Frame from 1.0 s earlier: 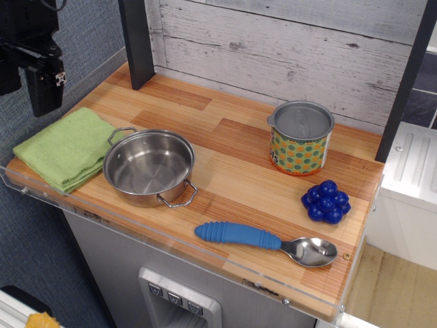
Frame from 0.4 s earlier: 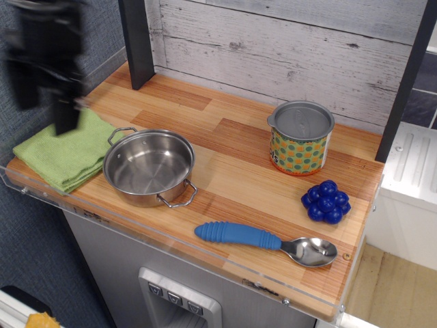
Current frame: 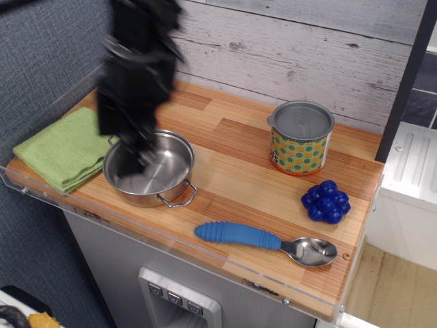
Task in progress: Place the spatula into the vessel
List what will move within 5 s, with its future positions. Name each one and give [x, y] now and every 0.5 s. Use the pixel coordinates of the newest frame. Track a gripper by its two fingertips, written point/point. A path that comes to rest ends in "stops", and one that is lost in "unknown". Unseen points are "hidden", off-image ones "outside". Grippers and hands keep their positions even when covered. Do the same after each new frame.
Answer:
spoon with blue handle: [266, 243] [266, 243] [266, 243] [266, 242] [266, 238] [264, 236] [245, 220] [189, 179] [133, 137] [130, 145] [127, 154]
black robot gripper: [131, 171]/[109, 133] [201, 228]/[194, 182] [234, 251]/[238, 205] [235, 256]/[242, 219] [241, 254]/[245, 234] [236, 251]/[241, 232] [213, 229]/[221, 210] [162, 187]/[171, 170] [112, 144]/[122, 130] [110, 152]/[119, 138] [108, 161]/[117, 147]

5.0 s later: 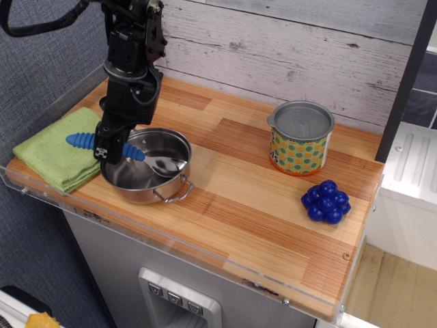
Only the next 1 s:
black robot gripper: [108, 161]/[117, 147] [104, 157]/[117, 136] [104, 145]/[122, 113]

